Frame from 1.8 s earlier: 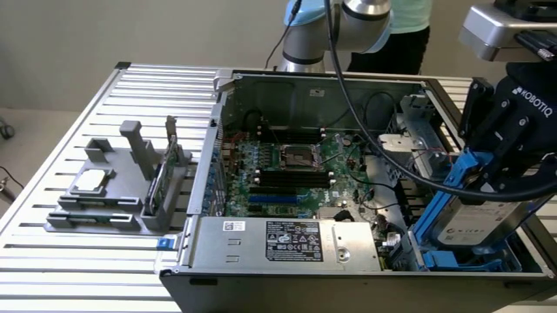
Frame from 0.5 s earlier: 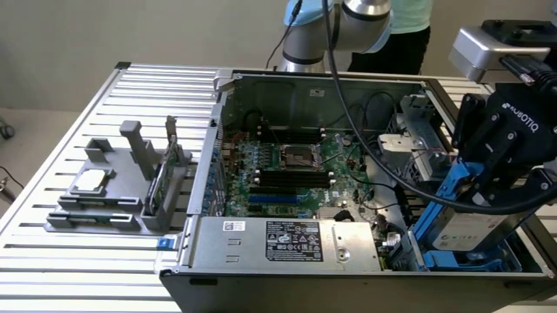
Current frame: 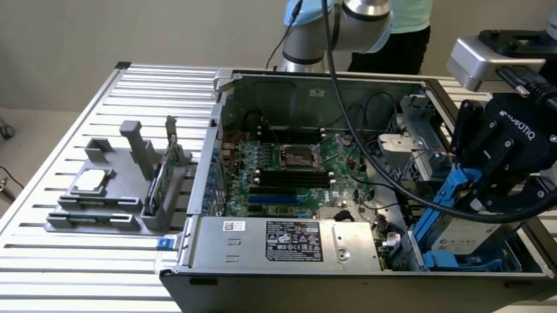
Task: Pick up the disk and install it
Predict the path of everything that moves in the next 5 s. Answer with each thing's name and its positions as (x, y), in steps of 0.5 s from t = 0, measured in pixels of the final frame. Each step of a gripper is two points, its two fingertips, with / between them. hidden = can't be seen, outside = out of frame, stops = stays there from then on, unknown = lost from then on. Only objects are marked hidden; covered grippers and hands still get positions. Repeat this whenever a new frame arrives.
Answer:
hard disk in blue caddy: (466, 220) (465, 224) (465, 227) (462, 225) (462, 225) (461, 225) (460, 227) (458, 229) (456, 231) (454, 234) (452, 236)
gripper: (449, 201)/(458, 218) (450, 208)/(458, 225) (449, 211)/(458, 228) (447, 207)/(454, 224) (446, 203)/(453, 220) (446, 205)/(453, 223) (445, 206)/(452, 224) (443, 208)/(451, 225) (441, 210)/(448, 228) (439, 213)/(446, 231) (437, 216)/(444, 233)

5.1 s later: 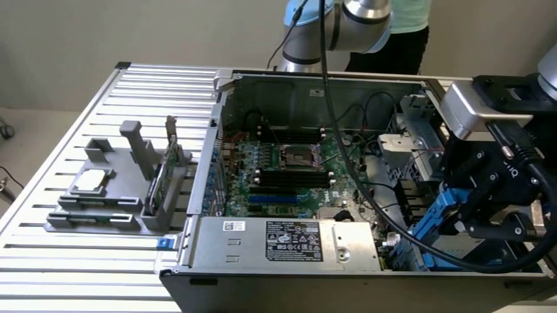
hard disk in blue caddy: (452, 237) (447, 248) (444, 255) stops
gripper: (436, 216)/(443, 233) (435, 213)/(444, 237) (438, 209)/(448, 233) (444, 211)/(451, 228) (451, 218)/(452, 221) (456, 220)/(456, 221) (460, 223)/(460, 223) (459, 227)/(459, 227) (457, 230)/(457, 231) stops

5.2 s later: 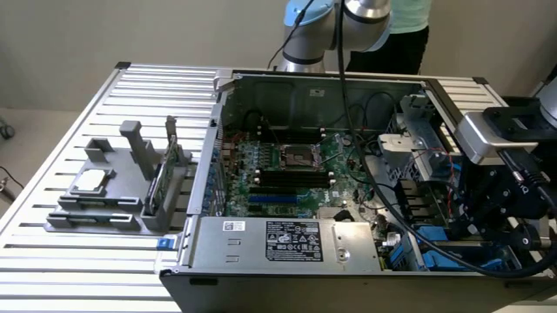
gripper: (456, 235)/(457, 235) (454, 238)/(455, 238) (459, 234)/(459, 234) (468, 226)/(469, 226) (474, 220)/(475, 221) stops

